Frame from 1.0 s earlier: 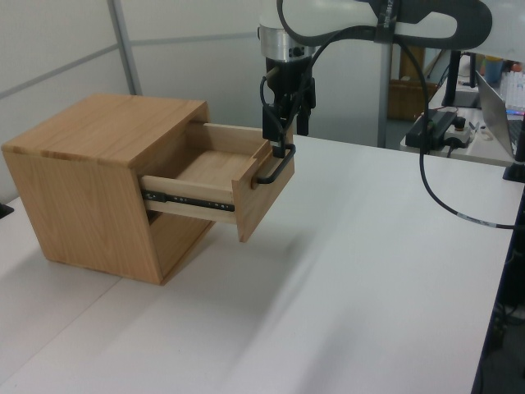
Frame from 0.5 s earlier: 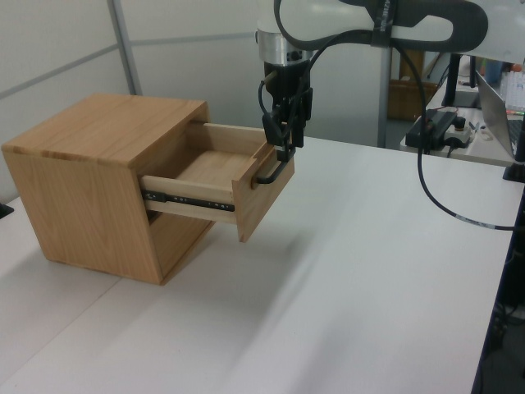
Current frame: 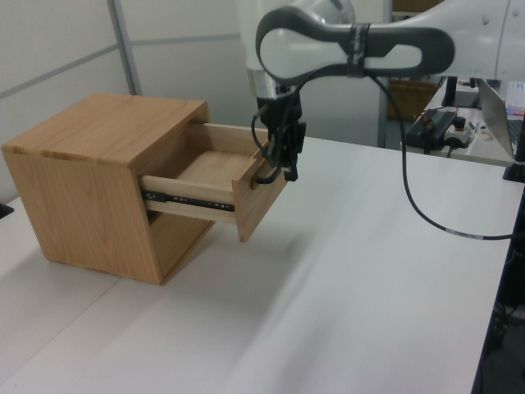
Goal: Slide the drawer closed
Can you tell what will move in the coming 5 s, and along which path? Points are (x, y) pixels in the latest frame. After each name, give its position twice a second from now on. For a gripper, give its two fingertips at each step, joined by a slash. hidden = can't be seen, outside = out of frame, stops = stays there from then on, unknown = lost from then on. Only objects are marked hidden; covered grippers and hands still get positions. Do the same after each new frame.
wooden drawer with black handle: (218, 175) (216, 174) (189, 170) (144, 163) (139, 162) stops
gripper: (292, 178)/(291, 180) (273, 192)/(272, 193) (237, 184)/(237, 184) (184, 174)/(183, 174) (164, 163)/(164, 163) (193, 163)/(193, 164) (265, 145)/(265, 146) (292, 139)/(284, 145) (306, 130)/(282, 148) (309, 127)/(283, 147) (306, 127)/(279, 142)

